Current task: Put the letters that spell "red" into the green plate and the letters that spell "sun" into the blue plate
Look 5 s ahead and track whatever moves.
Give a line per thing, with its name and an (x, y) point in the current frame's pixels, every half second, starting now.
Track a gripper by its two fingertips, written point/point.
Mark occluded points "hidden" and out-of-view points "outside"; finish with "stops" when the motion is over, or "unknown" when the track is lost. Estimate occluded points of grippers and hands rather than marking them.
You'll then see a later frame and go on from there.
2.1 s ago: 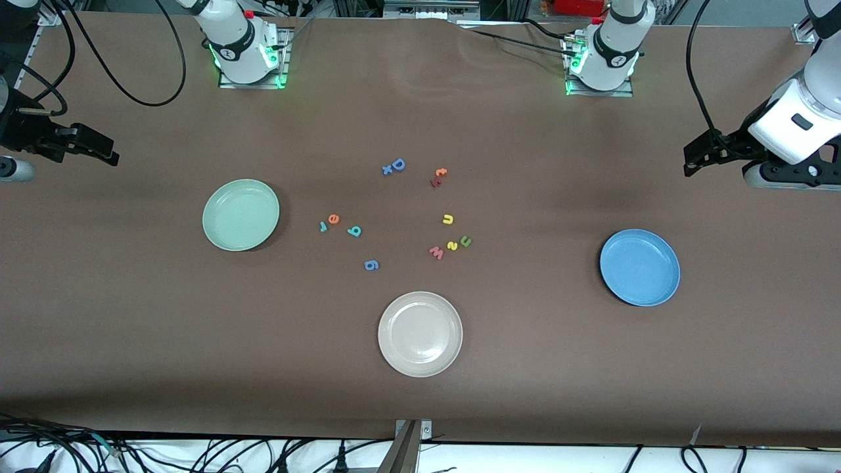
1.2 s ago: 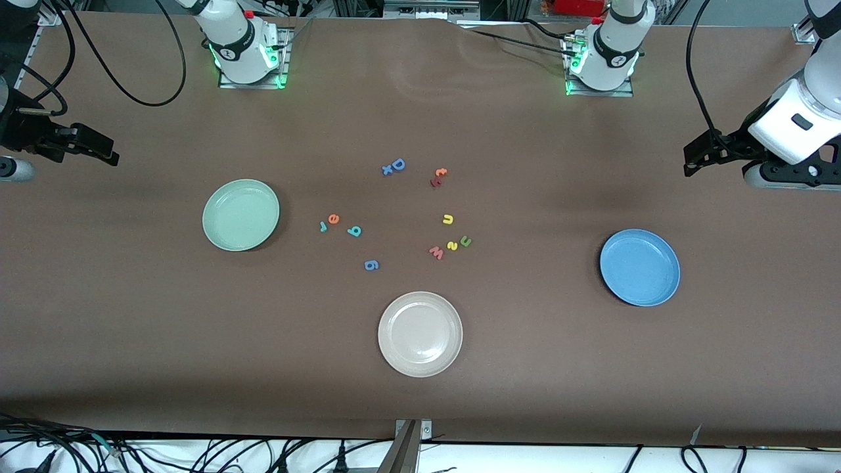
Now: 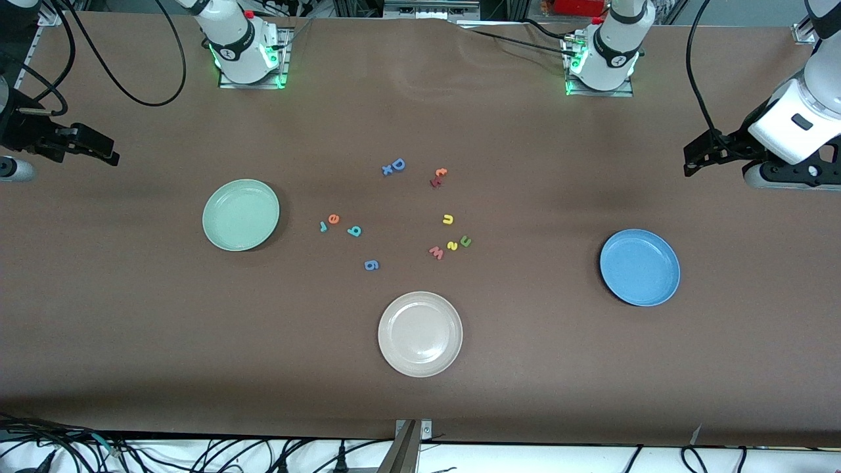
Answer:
robot's left gripper: (687, 171)/(740, 173) (687, 171)/(740, 173) (687, 171)/(740, 173) (687, 170)/(740, 173) (687, 170)/(740, 173) (687, 170)/(740, 173) (687, 170)/(740, 173) (687, 170)/(740, 173) (686, 170)/(740, 173) (665, 176)/(715, 180) (602, 191)/(645, 201)
robot's right gripper: (65, 158)/(115, 161) (66, 158)/(116, 161) (67, 158)/(117, 161) (67, 158)/(117, 161) (67, 158)/(117, 161) (67, 158)/(117, 161) (67, 158)/(117, 161) (68, 158)/(118, 162) (128, 176)/(176, 175) (220, 208)/(262, 214) (289, 222)/(324, 237)

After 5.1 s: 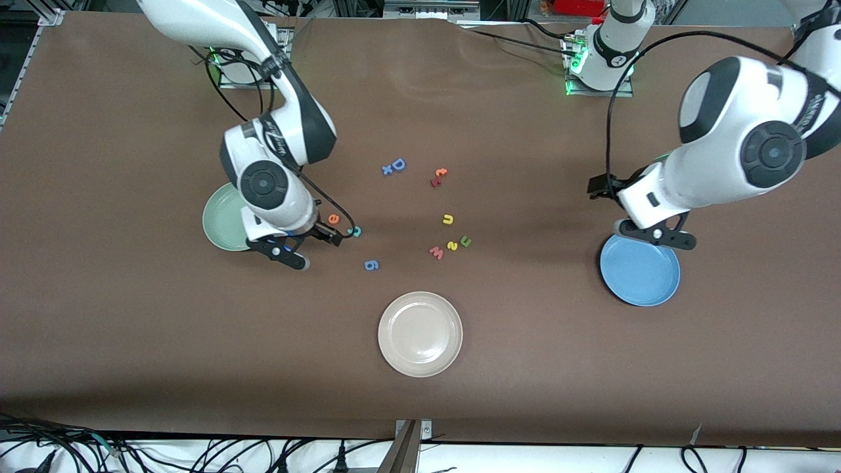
robot's left gripper: (594, 194)/(637, 203) (541, 207)/(580, 220) (505, 224)/(538, 245) (473, 225)/(500, 248) (469, 226)/(498, 246) (460, 235)/(488, 256) (455, 233)/(481, 254) stops
robot's right gripper: (296, 223)/(329, 239) (335, 228)/(356, 243) (346, 225)/(363, 241) (347, 224)/(362, 240) (348, 224)/(360, 239) (352, 228)/(358, 236) (338, 234)/(346, 241) (273, 230)/(283, 236) (247, 209)/(257, 214) (240, 201)/(256, 208) (231, 203)/(262, 219)

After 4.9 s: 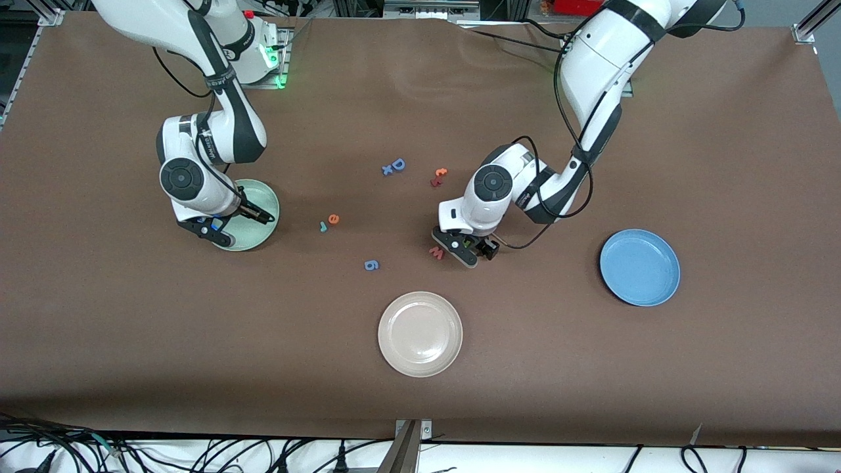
robot's left gripper: (455, 234)/(478, 253) (460, 239)/(476, 252) (464, 243)/(475, 251) (471, 248)/(481, 255) (519, 249)/(530, 257) (598, 252)/(609, 259) (622, 257)/(634, 263) (622, 264)/(636, 272) (619, 256)/(646, 272) (574, 244)/(602, 264) (501, 221)/(535, 235)
robot's right gripper: (229, 202)/(260, 217) (267, 207)/(297, 225) (321, 215)/(341, 228) (331, 214)/(349, 225) (326, 212)/(343, 223) (323, 213)/(339, 224) (325, 215)/(337, 224) (326, 216)/(338, 224) (328, 218)/(336, 223) (295, 213)/(305, 219) (222, 209)/(233, 212)

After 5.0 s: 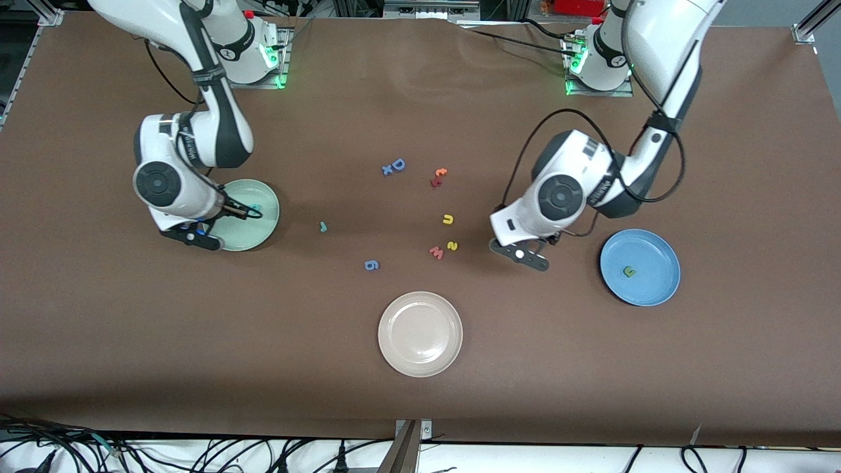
robot's left gripper: (502, 222)/(536, 236) (463, 213)/(496, 224) (445, 207)/(479, 216) (433, 216)/(465, 222) (434, 216)/(465, 223) (436, 216)/(464, 222) (443, 219)/(455, 222) (461, 233)/(472, 235) (516, 240)/(526, 244) (595, 253)/(604, 258) (621, 257)/(631, 261)
robot's right gripper: (224, 209)/(234, 212) (216, 206)/(226, 210) (210, 204)/(239, 214) (260, 209)/(285, 220) (301, 217)/(320, 230) (311, 218)/(327, 233) (315, 219)/(329, 232) (316, 220)/(328, 231) (318, 222)/(327, 230) (320, 223)/(327, 229) (305, 220)/(313, 226)

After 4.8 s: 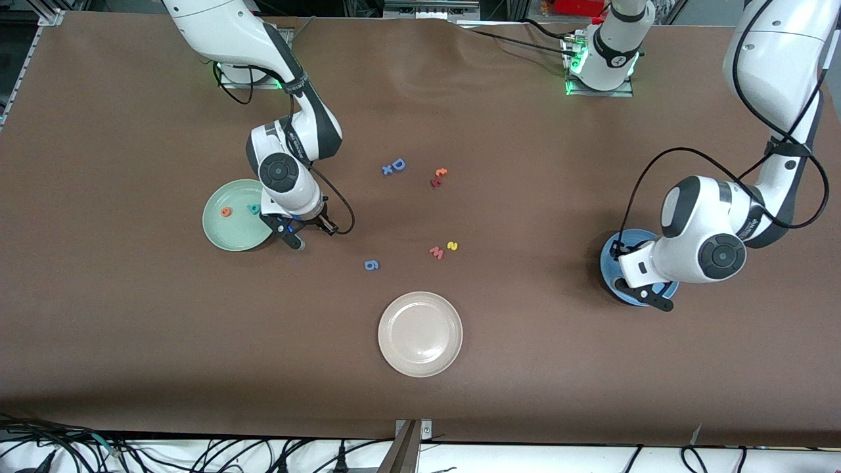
robot's left gripper: (616, 255)/(627, 260) (619, 259)/(630, 264) (602, 256)/(623, 264) (530, 236)/(559, 245) (481, 224)/(514, 228) (460, 226)/(492, 230) (444, 231)/(475, 234) (444, 240)/(475, 243) (441, 242)/(471, 246) (440, 242)/(467, 245) (447, 245)/(459, 247)
robot's right gripper: (319, 221)/(325, 227) (275, 218)/(284, 223) (237, 221)/(246, 225) (231, 224)/(250, 231) (220, 215)/(253, 228) (178, 178)/(220, 186) (101, 163)/(149, 168) (79, 162)/(130, 165) (44, 158)/(93, 162) (43, 151)/(93, 154) (46, 151)/(96, 154)

